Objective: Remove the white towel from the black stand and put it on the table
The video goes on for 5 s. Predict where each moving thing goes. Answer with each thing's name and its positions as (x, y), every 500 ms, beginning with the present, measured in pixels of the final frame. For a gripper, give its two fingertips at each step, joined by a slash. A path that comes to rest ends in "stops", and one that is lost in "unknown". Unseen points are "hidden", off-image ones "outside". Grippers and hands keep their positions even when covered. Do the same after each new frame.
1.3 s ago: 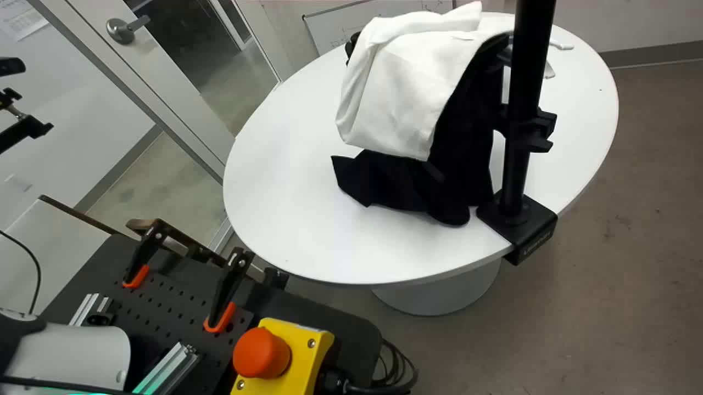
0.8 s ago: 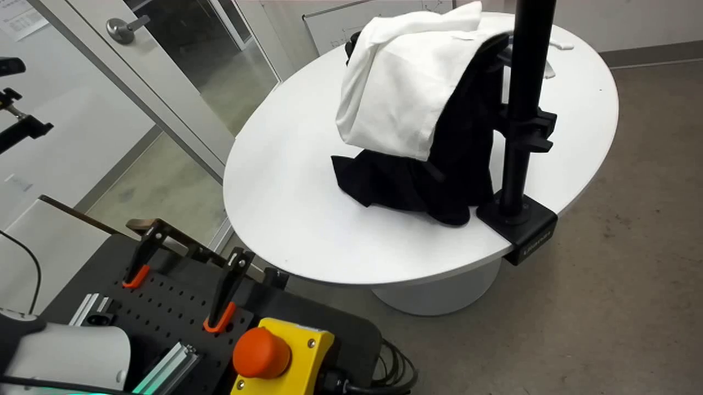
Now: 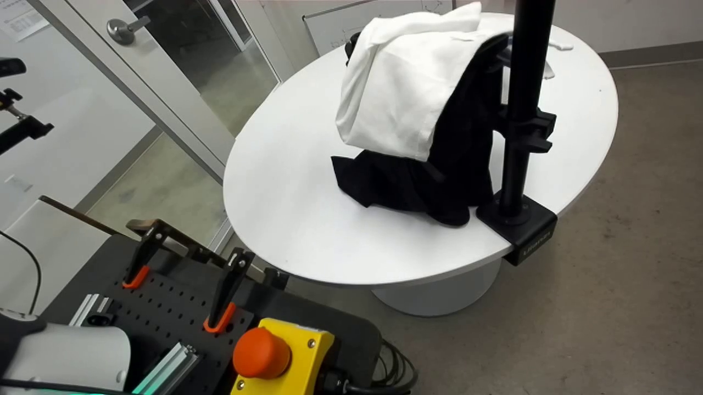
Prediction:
white towel with blue stripes: (411, 77) (411, 77) (411, 77) (411, 77) (411, 77) (411, 77) (410, 76) (399, 66) (367, 38) (316, 7) (238, 30)
black robot gripper: outside outside outside outside (373, 18)/(368, 4) (379, 38)/(372, 21) (377, 47)/(371, 37) (376, 49)/(372, 45) outside outside outside

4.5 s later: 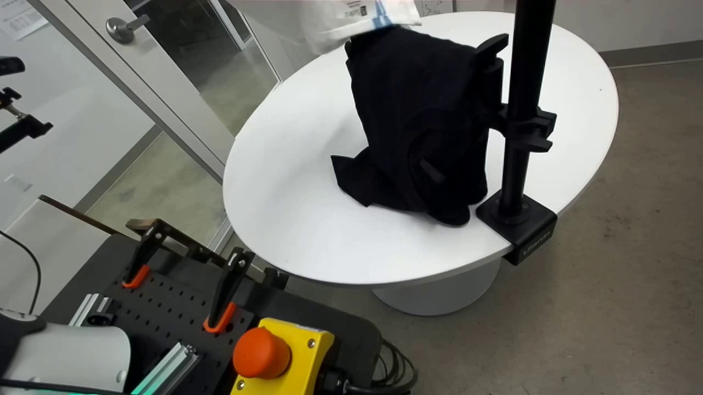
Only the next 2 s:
white towel with blue stripes: (310, 4) (233, 32) (194, 58) (235, 112) (277, 165)
black robot gripper: outside outside outside (158, 16)/(147, 10) (169, 31)/(148, 21)

